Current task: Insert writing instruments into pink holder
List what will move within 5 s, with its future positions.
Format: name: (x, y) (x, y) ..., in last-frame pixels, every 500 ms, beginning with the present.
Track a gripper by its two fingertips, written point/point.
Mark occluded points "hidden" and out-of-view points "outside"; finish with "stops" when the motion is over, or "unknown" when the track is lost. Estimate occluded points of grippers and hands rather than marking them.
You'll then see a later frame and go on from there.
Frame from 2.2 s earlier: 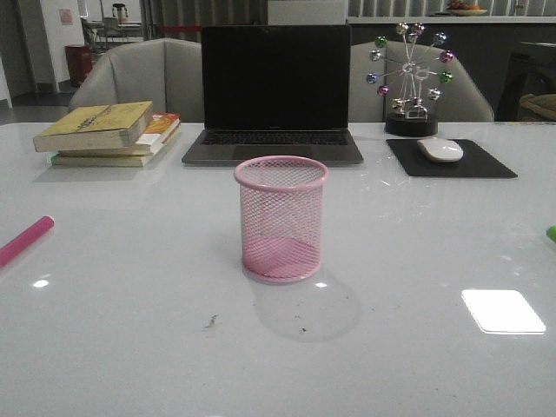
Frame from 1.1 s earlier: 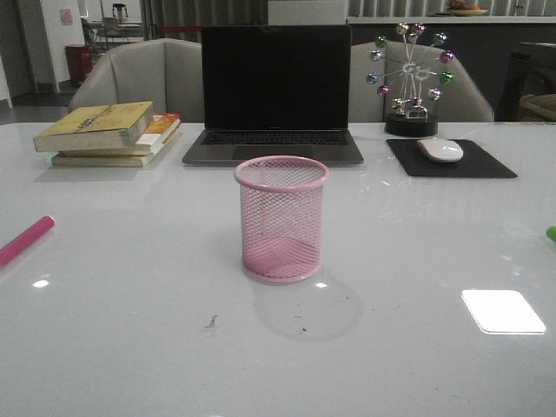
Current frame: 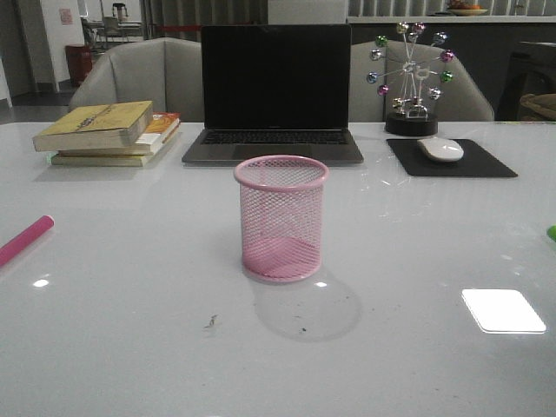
green highlighter pen: (553, 234) (553, 234) (553, 234) hidden hidden (527, 142) (396, 67) (282, 101) (273, 199) stops
robot's right gripper: outside outside outside outside outside (525, 129)/(554, 128) outside (258, 82)/(282, 79) (255, 78)/(296, 73) (480, 18)/(532, 12) outside

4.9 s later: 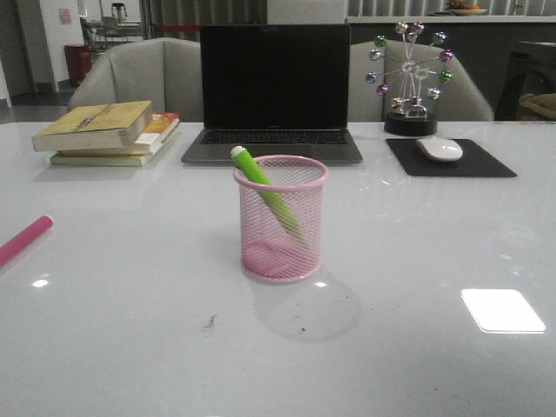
pink highlighter pen: (21, 243) (21, 243) (21, 243) (19, 244) (84, 106) (253, 32) (311, 134) (299, 181) (291, 202) stops
robot's left gripper: outside outside/(34, 227) (8, 234)/(42, 237) (20, 243)/(39, 244) (102, 79)/(119, 78) outside (332, 97)/(353, 99) (325, 96)/(362, 99) outside outside outside

